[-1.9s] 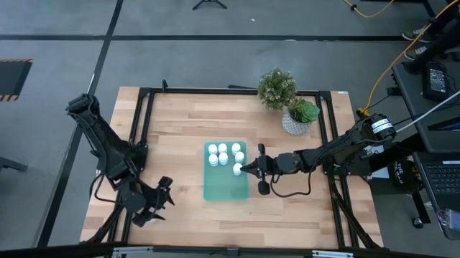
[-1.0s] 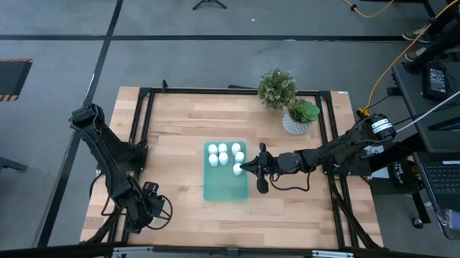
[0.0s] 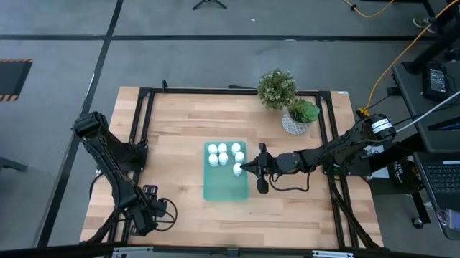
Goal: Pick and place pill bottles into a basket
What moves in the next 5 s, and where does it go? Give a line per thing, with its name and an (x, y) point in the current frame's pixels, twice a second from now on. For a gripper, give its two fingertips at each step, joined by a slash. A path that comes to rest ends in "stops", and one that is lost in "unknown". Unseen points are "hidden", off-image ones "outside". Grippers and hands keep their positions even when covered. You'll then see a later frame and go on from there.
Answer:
robot's left gripper: (152, 208)/(149, 222) (151, 208)/(148, 220) (154, 208)/(152, 216) (159, 201)/(157, 209) (173, 189)/(171, 197) (198, 181)/(196, 190) (204, 173)/(203, 181) (218, 172)/(215, 179) (224, 170)/(221, 177) (224, 168)/(220, 175) (224, 166)/(220, 174)

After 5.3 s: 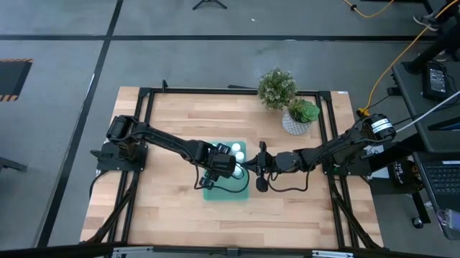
robot's left gripper: (224, 166)/(220, 174) (223, 166)/(220, 173) (224, 164)/(219, 173) (218, 154)/(215, 163) (195, 151)/(195, 151) (188, 147)/(188, 147) (186, 140)/(186, 140) (185, 134)/(185, 134) (182, 122)/(182, 122) stops
robot's right gripper: (241, 166)/(241, 166) (241, 166)/(241, 166) (241, 166)/(241, 166) (241, 166)/(241, 166) (242, 168)/(242, 167) (241, 167)/(241, 167) (241, 162)/(241, 161) (274, 141)/(274, 141) (282, 151)/(282, 151) (283, 158)/(283, 157) (283, 158)/(283, 157)

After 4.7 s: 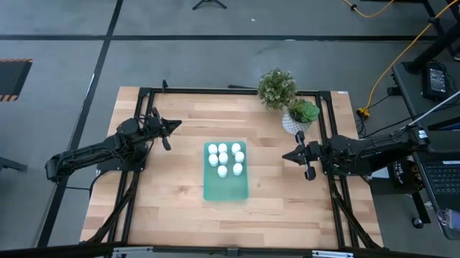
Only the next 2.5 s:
robot's right gripper: (283, 158)/(283, 157) (283, 158)/(283, 157) (288, 161)/(288, 161) stops

